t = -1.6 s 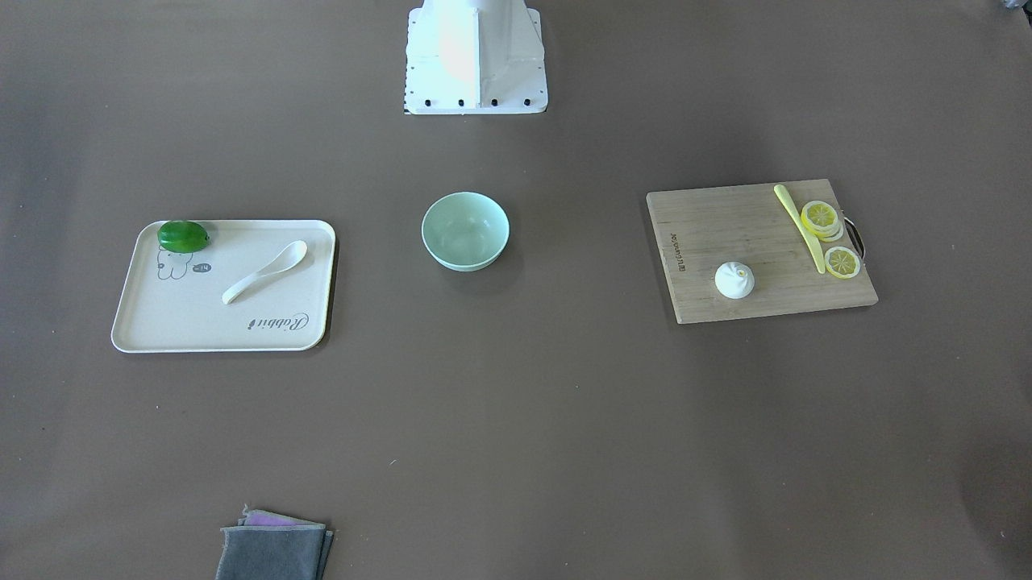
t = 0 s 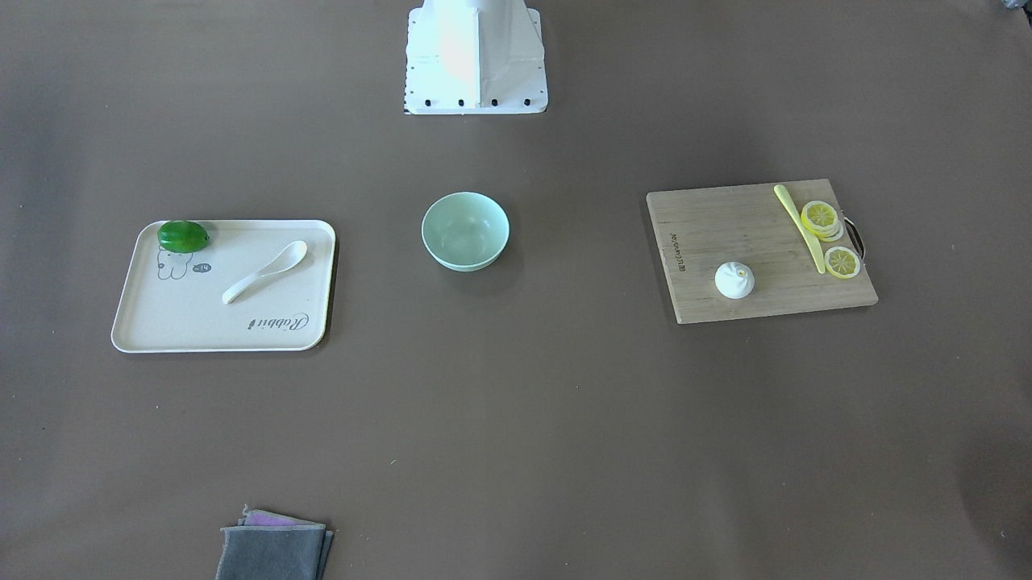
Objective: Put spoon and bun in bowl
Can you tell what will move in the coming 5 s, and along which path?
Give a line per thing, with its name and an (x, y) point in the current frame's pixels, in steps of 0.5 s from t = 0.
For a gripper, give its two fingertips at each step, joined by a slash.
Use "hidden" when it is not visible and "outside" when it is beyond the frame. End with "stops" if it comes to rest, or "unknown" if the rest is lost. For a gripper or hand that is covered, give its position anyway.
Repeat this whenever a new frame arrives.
white ceramic spoon: (268, 271) (268, 271) (268, 271) (268, 271) (268, 271) (268, 271) (268, 271) (268, 271) (268, 269) (279, 252) (289, 235)
robot's left gripper: outside outside (998, 270)/(935, 250) (931, 285)/(871, 261) (895, 285)/(837, 258) (884, 287)/(828, 259) stops
robot's right gripper: outside outside (44, 239)/outside (171, 246)/(110, 250) (239, 258)/(185, 246) (257, 278)/(207, 258) (264, 296)/(218, 278) (268, 294)/(224, 276) (269, 290)/(229, 274) (264, 287)/(239, 277) (255, 280)/(251, 278)

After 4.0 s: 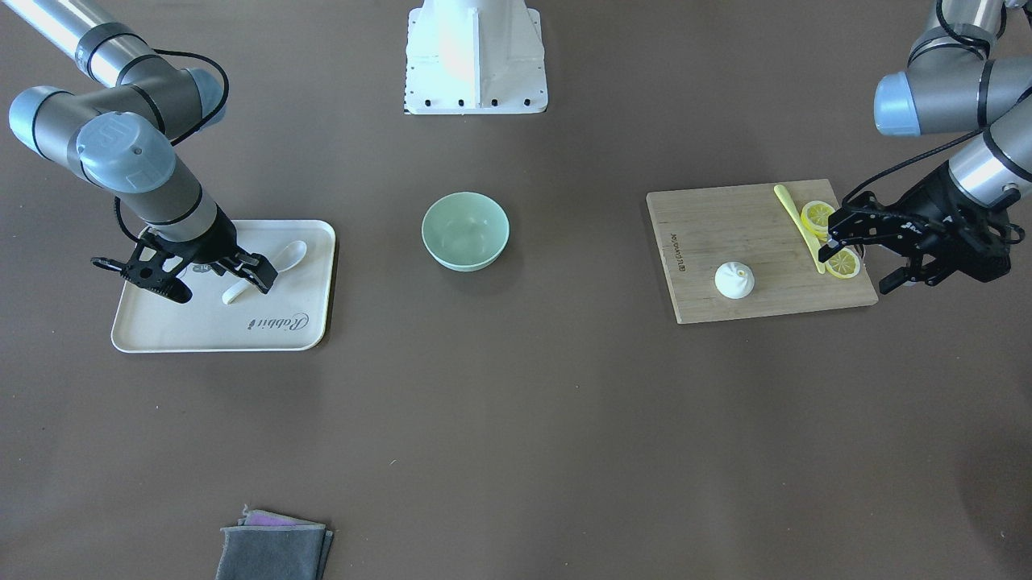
white ceramic spoon: (268, 271) (278, 254) (288, 237) (299, 219) (334, 210) (371, 202) (404, 201) (427, 213) (450, 224) (463, 238) (468, 251)
white steamed bun: (734, 280) (734, 280) (734, 280) (734, 280) (734, 280) (734, 280) (727, 280) (707, 278) (687, 276) (670, 275) (651, 273)
robot's left gripper: (879, 288)/(822, 259) (879, 288)/(822, 259) (878, 288)/(821, 259) (867, 293)/(810, 264) (804, 296)/(749, 271) (759, 287)/(708, 266) (755, 292)/(712, 275) (727, 276)/(713, 270) (692, 278)/(679, 274) (675, 277)/(666, 274) (655, 276)/(646, 273)
robot's right gripper: (268, 290)/(228, 274) (265, 287)/(238, 276) (255, 281)/(251, 279) (285, 247)/(280, 245) (345, 226)/(340, 224) (377, 223)/(372, 223) (398, 221)/(393, 221) (405, 220)/(400, 220) (440, 228)/(435, 228) (465, 261)/(460, 260) (478, 257)/(444, 256)

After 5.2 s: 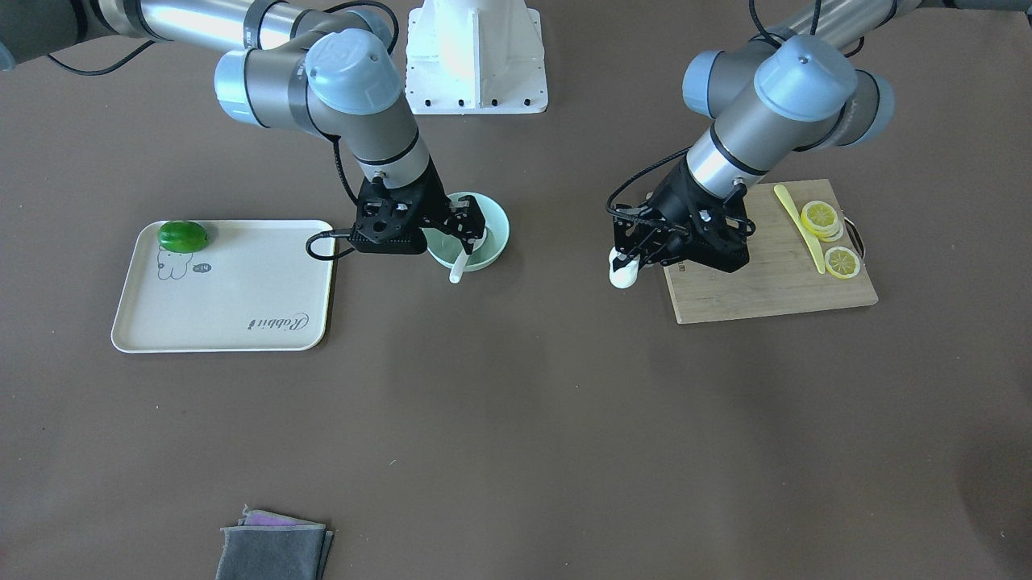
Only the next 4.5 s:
white steamed bun: (624, 271) (559, 252) (493, 234) (468, 226) (458, 223) stops
robot's left gripper: (628, 273)/(619, 270) (536, 244)/(526, 241) (482, 235)/(473, 232) (480, 232)/(460, 227) (496, 230)/(443, 215) (502, 229)/(448, 214) (675, 275)/(615, 256) (986, 307)/(906, 291) outside outside
robot's right gripper: (471, 252)/(417, 251) (357, 260)/(296, 264) (274, 274)/(210, 283) (219, 284)/(152, 294) (175, 284)/(104, 296) (163, 283)/(90, 296) (63, 269)/outside outside outside outside

